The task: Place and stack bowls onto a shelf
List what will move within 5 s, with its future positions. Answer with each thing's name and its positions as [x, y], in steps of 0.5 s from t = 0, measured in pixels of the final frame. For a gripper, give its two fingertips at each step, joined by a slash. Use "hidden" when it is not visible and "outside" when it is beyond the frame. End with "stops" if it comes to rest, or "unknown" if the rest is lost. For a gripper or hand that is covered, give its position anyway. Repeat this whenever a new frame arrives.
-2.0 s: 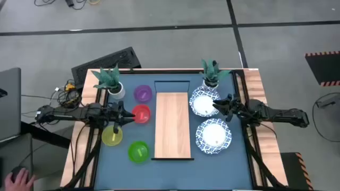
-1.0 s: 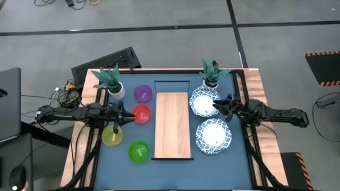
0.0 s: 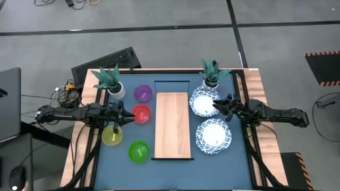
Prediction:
blue patterned white bowl: [204, 102] [204, 102] [204, 102] [204, 102] [204, 102] [204, 102] [204, 102] [204, 102] [205, 102] [199, 101] [182, 102]
robot's left gripper: [135, 117]/[135, 120] [135, 114]/[135, 117] [135, 111]/[135, 112] [134, 107]/[135, 108] [134, 105]/[134, 105] [123, 92]/[121, 93] [133, 96]/[132, 98] [137, 97]/[137, 101] [139, 100]/[140, 103] stops
robot's right gripper: [212, 105]/[213, 101] [212, 105]/[213, 101] [212, 105]/[213, 101] [213, 104]/[213, 102] [220, 98]/[218, 95] [214, 95]/[216, 90] [200, 113]/[202, 104] [201, 119]/[203, 111] [202, 117]/[203, 112] [201, 112]/[202, 112] [185, 113]/[184, 112]

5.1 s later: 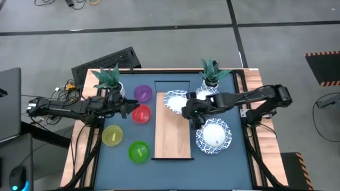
blue patterned white bowl: [178, 102] [175, 102] [172, 103] stops
robot's right gripper: [183, 112]/[183, 112] [178, 114]/[178, 113] [177, 115]/[177, 113] [176, 116]/[175, 108] [204, 102]/[209, 95] [221, 105]/[229, 104] [220, 104]/[227, 105] [217, 103]/[224, 103] [214, 104]/[220, 104] [217, 105]/[218, 105] [215, 103]/[216, 103]

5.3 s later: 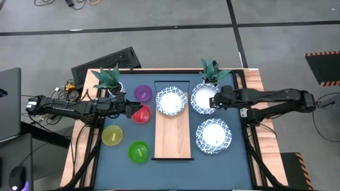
blue patterned white bowl: [206, 98] [199, 97] [181, 101] [174, 102] stops
robot's right gripper: [218, 101]/[218, 101] [211, 99]/[211, 99] [192, 103]/[192, 103] [185, 100]/[186, 100] [183, 102]/[183, 102] [183, 100]/[184, 100] [182, 100]/[185, 99] [185, 97]/[189, 97] [213, 118]/[218, 115] [222, 122]/[226, 118] [223, 125]/[227, 121]

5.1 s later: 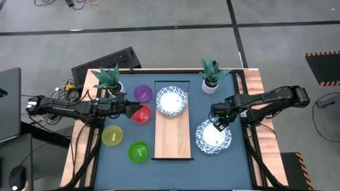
blue patterned white bowl: [214, 135] [209, 130] [204, 124] [192, 110] [177, 101] [172, 99] [172, 99] [171, 102] stops
robot's right gripper: [224, 124]/[227, 122] [225, 124]/[225, 124] [220, 120]/[220, 120] [204, 102]/[204, 102] [189, 93]/[189, 93] [184, 93]/[184, 93] [183, 93]/[184, 93] [183, 93]/[186, 92] [193, 101]/[197, 99] [212, 120]/[215, 115] [215, 127]/[219, 123]

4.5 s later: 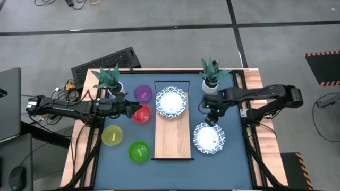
blue patterned white bowl: [209, 138] [209, 138] [209, 138] [209, 138] [209, 138] [208, 138] [208, 138] [208, 138] [208, 137] [199, 122] [189, 107]
robot's right gripper: [212, 120]/[215, 115] [215, 127]/[219, 123] [215, 126]/[218, 123] [214, 125]/[216, 123] [214, 126]/[216, 123] [215, 124]/[215, 124] [214, 125]/[215, 124] [213, 130]/[217, 124] [216, 127]/[216, 127] [215, 120]/[216, 120] [198, 95]/[198, 95]

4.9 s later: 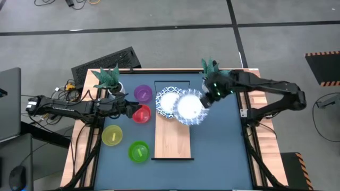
blue patterned white bowl: [190, 107] [183, 104] [175, 101] [171, 101] stops
robot's left gripper: [139, 103]/[142, 106] [139, 103]/[142, 105] [139, 103]/[142, 105] [139, 103]/[142, 105] [139, 103]/[142, 105] [139, 102]/[142, 104] [143, 96]/[144, 100] [152, 98]/[155, 102] [153, 96]/[155, 98] [157, 100]/[157, 100] [156, 94]/[156, 94]
robot's right gripper: [202, 100]/[202, 99] [186, 91]/[186, 91] [182, 93]/[183, 93] [180, 92]/[182, 91] [180, 90]/[183, 87] [179, 98]/[180, 95] [180, 102]/[182, 99] [180, 102]/[182, 100] [182, 100]/[184, 98] stops

